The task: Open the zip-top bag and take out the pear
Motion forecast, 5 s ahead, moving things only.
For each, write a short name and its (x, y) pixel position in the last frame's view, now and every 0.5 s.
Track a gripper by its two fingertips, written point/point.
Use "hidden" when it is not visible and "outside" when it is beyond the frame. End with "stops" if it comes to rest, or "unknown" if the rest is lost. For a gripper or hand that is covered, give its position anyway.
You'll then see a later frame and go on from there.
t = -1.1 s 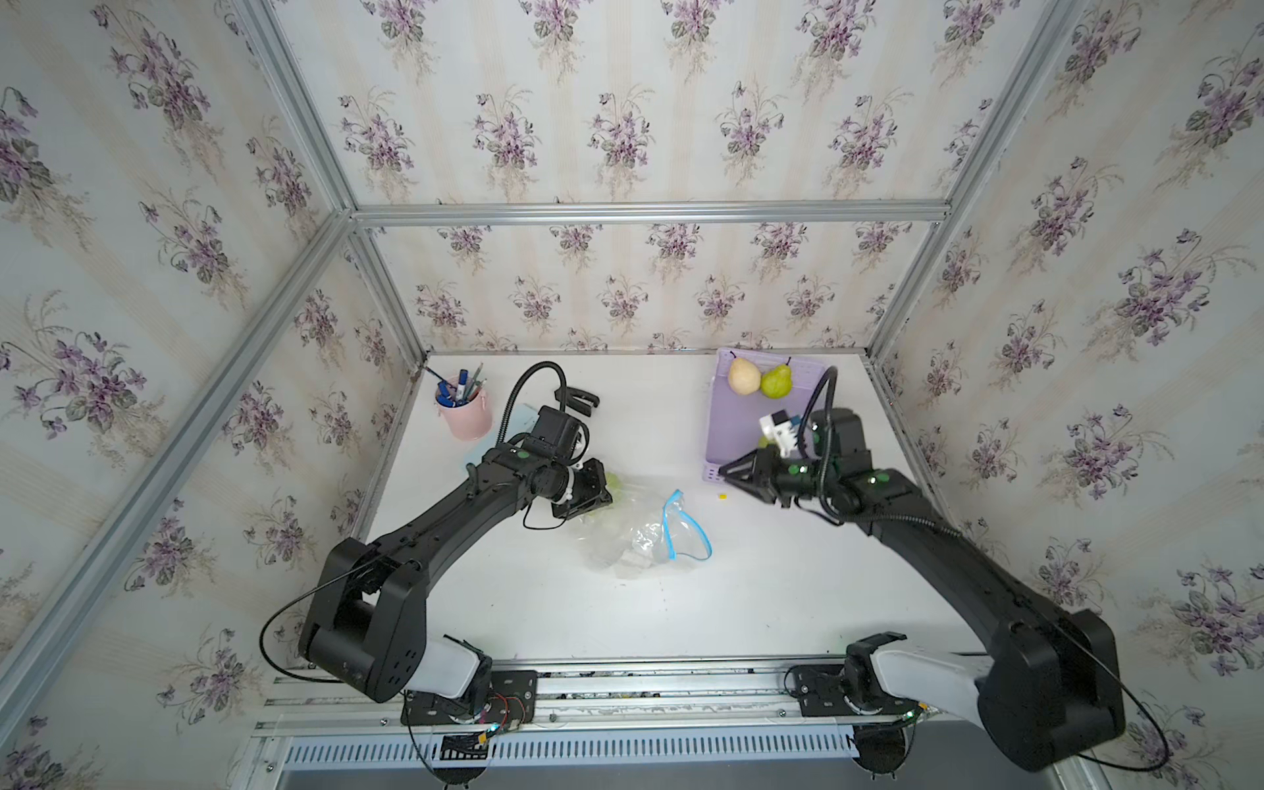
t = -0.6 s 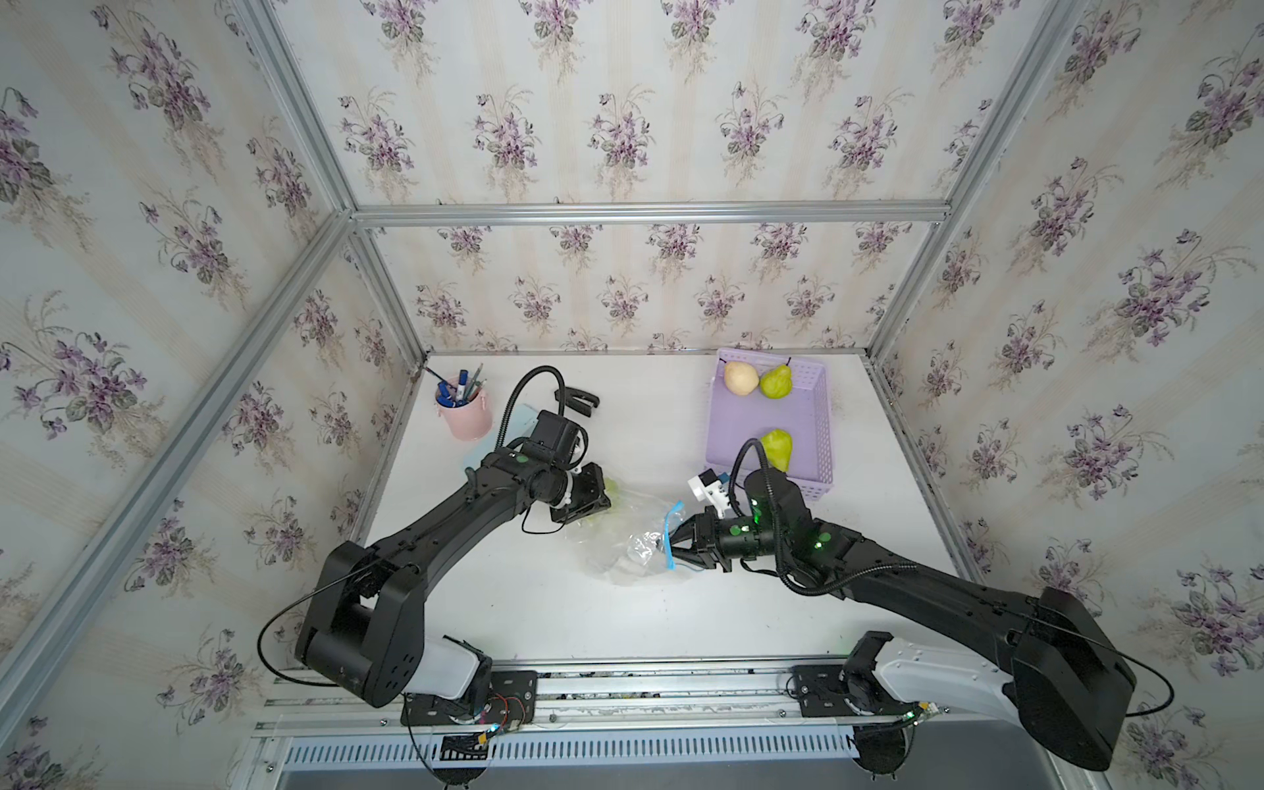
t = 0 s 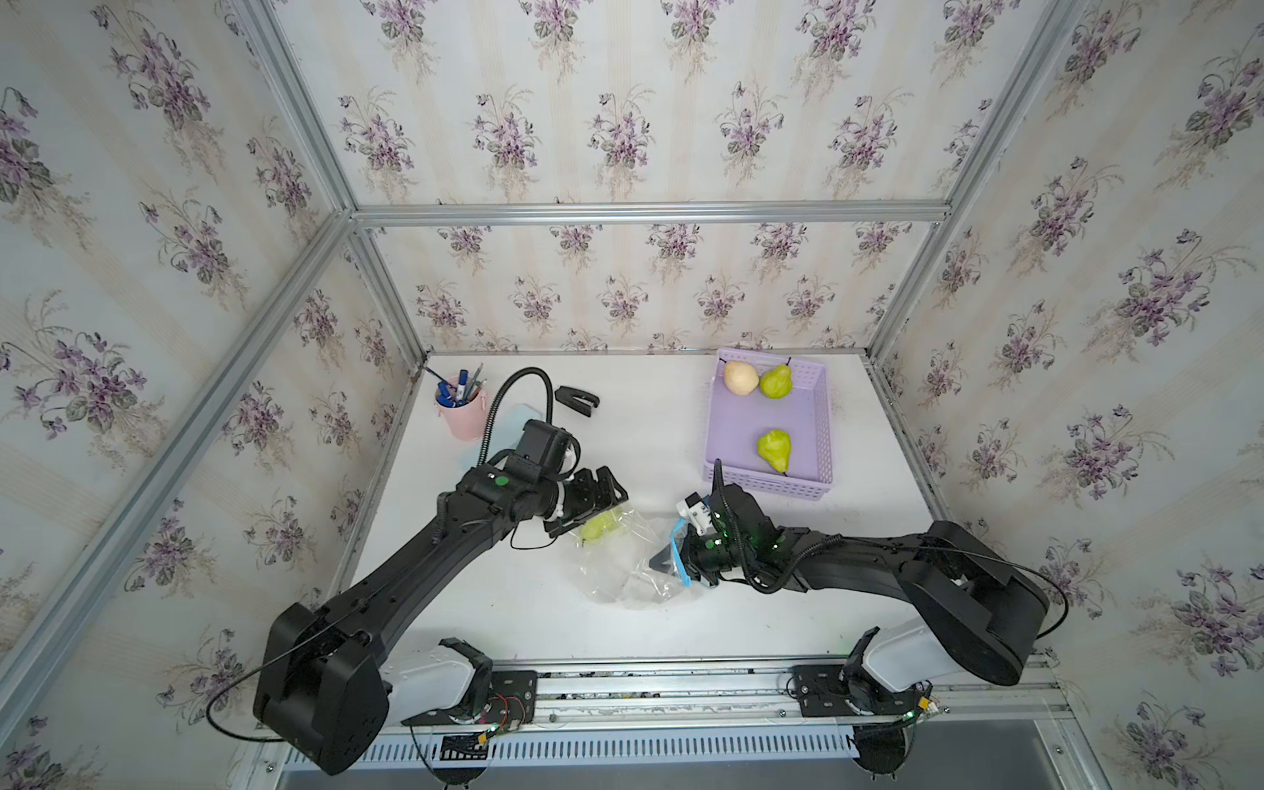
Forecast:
clear zip-top bag with blue seal: (628, 555) (633, 556) (638, 550) (644, 539) (650, 540) (653, 540) (656, 545) (650, 561) (648, 569) (644, 556) (632, 529)
green pear: (600, 523) (600, 525) (610, 513) (617, 491) (615, 515) (621, 525) (630, 539) (630, 562) (627, 564) (654, 540) (716, 472)
robot's left gripper: (586, 517)/(626, 496) (570, 522)/(611, 505) (598, 505)/(602, 503) (610, 480)/(611, 479) (609, 486)/(610, 486) (627, 485)/(627, 485) (612, 537)/(612, 536) (598, 555)/(599, 554) (598, 563)/(599, 562) (588, 557)/(589, 557) (559, 524)/(559, 523)
robot's right gripper: (650, 564)/(652, 566) (654, 564)/(656, 565) (654, 565)/(656, 566) (629, 532)/(633, 543) (626, 508)/(627, 526) (620, 521)/(629, 542) (626, 508)/(637, 528) (632, 547)/(653, 559) (615, 563)/(637, 569) (627, 549)/(643, 553) (723, 459)/(739, 472)

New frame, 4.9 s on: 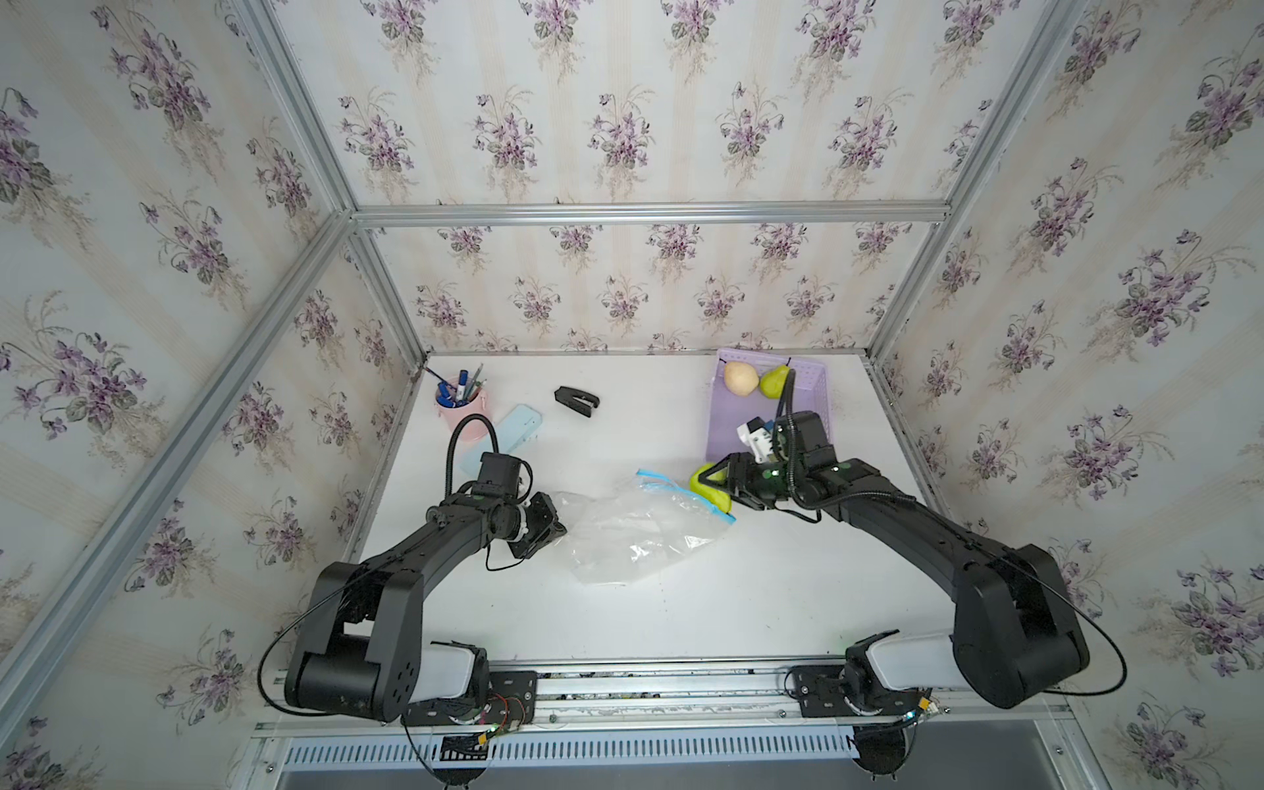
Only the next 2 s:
clear zip-top bag with blue seal: (636, 529) (618, 526) stops
green pear: (711, 486) (736, 417) (732, 402) (739, 409) (743, 413)
robot's left gripper: (564, 531)/(564, 531) (540, 483)/(558, 464) (493, 442)/(533, 420) (457, 501)/(508, 493) (487, 459)/(532, 459)
robot's right gripper: (701, 479)/(718, 490) (752, 383)/(771, 408) (774, 387)/(808, 403) (825, 483)/(877, 496) (816, 450)/(866, 462)

